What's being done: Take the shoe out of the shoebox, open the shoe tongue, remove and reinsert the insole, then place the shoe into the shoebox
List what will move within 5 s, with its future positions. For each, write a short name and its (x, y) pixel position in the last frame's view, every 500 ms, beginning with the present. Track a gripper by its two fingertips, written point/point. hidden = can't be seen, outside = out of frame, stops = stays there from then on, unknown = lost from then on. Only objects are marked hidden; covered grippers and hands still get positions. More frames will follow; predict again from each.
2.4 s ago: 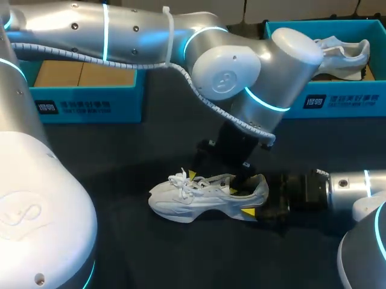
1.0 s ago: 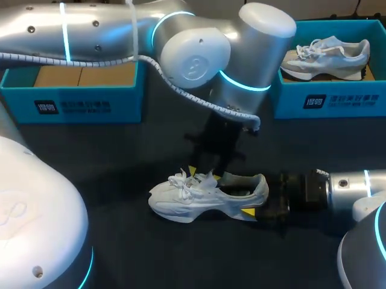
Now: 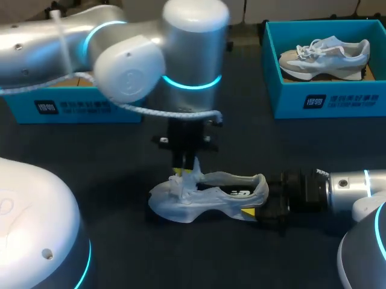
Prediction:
robot's left gripper: (180, 174)/(182, 174) (155, 186)/(157, 186) (143, 193)/(159, 189) (139, 165)/(171, 162) (165, 144)/(178, 150) (188, 150)/(189, 150) (201, 152)/(201, 153) (217, 166)/(217, 167) (224, 170)/(224, 171) (234, 186)/(234, 186) (224, 195)/(224, 195)

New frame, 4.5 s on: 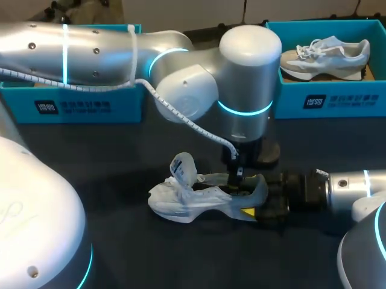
black and blue insole: (210, 198) (210, 198) (210, 198) (210, 198) (210, 198) (210, 194) (210, 190) (210, 187) (216, 182) (221, 181) (222, 181)
robot's left gripper: (234, 186)/(234, 186) (224, 195)/(224, 195) (216, 199)/(215, 203) (214, 196)/(212, 208) (212, 196)/(211, 206) (214, 195)/(214, 196) (210, 186)/(210, 187) (209, 179)/(209, 180) (216, 175)/(216, 176) (228, 167)/(229, 176) (227, 161)/(228, 183)

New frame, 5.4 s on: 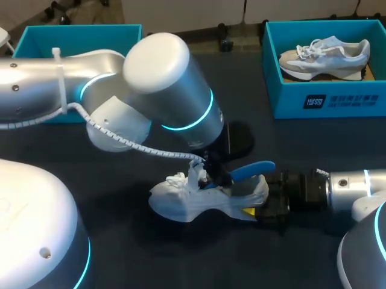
black and blue insole: (222, 181) (222, 181) (222, 181) (222, 181) (230, 175) (244, 156) (249, 136) (234, 125) (217, 95) (197, 90) (177, 85)
robot's left gripper: (228, 162)/(230, 182) (236, 164)/(238, 180) (236, 166)/(238, 179) (238, 171)/(239, 181) (248, 169)/(248, 171) (266, 149)/(266, 151) (260, 126)/(260, 128) (252, 105)/(252, 107) (221, 81)/(221, 82) (177, 69)/(176, 70) (176, 66)/(175, 68)

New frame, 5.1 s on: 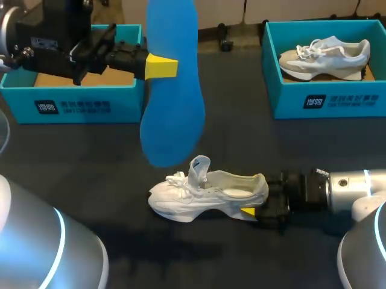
robot's left gripper: (178, 66)/(177, 68) (175, 73)/(174, 75) stops
robot's right gripper: (242, 209)/(244, 186) (244, 212)/(246, 184) (258, 211)/(260, 182) (262, 205)/(264, 175) (259, 205)/(260, 175) (256, 205)/(257, 176) (258, 202)/(261, 172) (250, 195)/(251, 165) (238, 189)/(238, 160) (230, 196)/(231, 167) (226, 190)/(226, 182)

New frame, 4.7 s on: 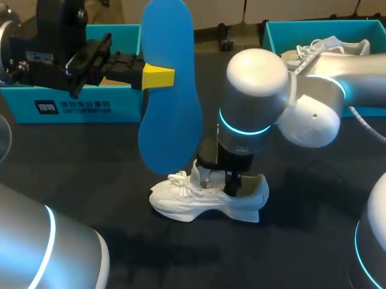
white sneaker: (209, 196) (208, 198) (214, 193) (209, 192) (207, 191) (211, 186) (213, 187) (213, 193) (214, 196) stops
robot's right gripper: (228, 194)/(228, 174) (226, 187)/(226, 185) (233, 184)/(234, 183) (233, 184)/(234, 183) (223, 190)/(224, 189) (226, 191)/(227, 191) (225, 193)/(226, 193) (223, 199)/(225, 199) (224, 204)/(226, 204) (212, 190)/(236, 196) (234, 179)/(259, 190)

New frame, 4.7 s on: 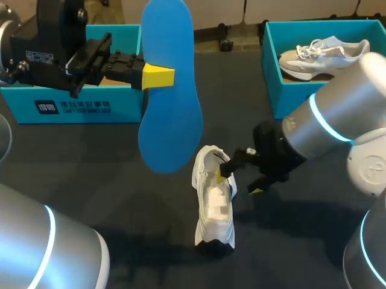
black and blue insole: (170, 89) (170, 89) (170, 89) (171, 85) (176, 78) (183, 77) (188, 84) (194, 96) (199, 103) (201, 111) (203, 116)
robot's left gripper: (174, 75)/(174, 77) (174, 75)/(174, 77) (174, 75)/(174, 77) (174, 75)/(174, 77) (182, 72)/(182, 75) (187, 75)/(187, 78) (191, 98)/(191, 100) (201, 108)/(201, 109) (206, 122)/(205, 122) (209, 127)/(209, 127) (210, 130)/(209, 130)
robot's right gripper: (218, 182)/(246, 191) (238, 168)/(259, 182) (256, 141)/(262, 161) (261, 127)/(262, 149) (261, 126)/(262, 149) (261, 126)/(262, 149) (261, 126)/(262, 148) (261, 126)/(262, 149) (261, 126)/(262, 149) (257, 119)/(258, 139) (242, 110)/(245, 126)

